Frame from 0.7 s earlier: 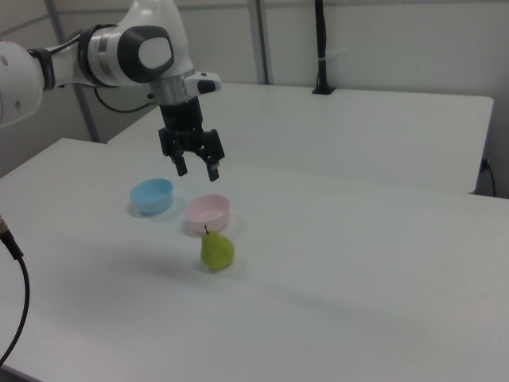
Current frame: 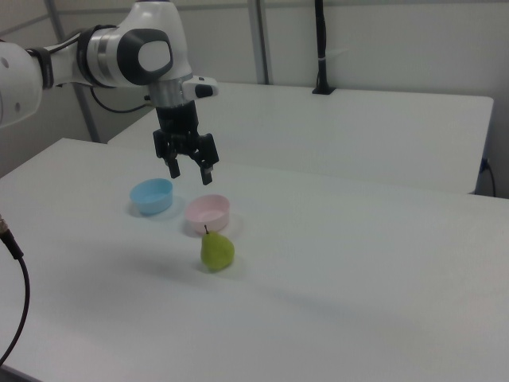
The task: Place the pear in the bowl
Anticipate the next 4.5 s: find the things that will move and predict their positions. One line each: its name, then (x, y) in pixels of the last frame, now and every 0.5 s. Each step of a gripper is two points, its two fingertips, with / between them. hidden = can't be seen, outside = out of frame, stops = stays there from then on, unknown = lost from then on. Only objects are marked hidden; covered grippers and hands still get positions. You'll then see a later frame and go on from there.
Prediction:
green pear: (217, 251) (217, 251) (216, 246) (210, 226) (204, 207) (200, 196) (200, 195) (201, 198) (202, 202) (203, 205)
gripper: (207, 183)/(178, 178) (206, 203)/(176, 198) (225, 242)/(195, 238) (230, 259)/(201, 256) (225, 239)/(200, 238) (215, 186)/(192, 181) (214, 193)/(195, 187) (214, 213)/(195, 207) (222, 190)/(198, 183) (212, 173)/(183, 165)

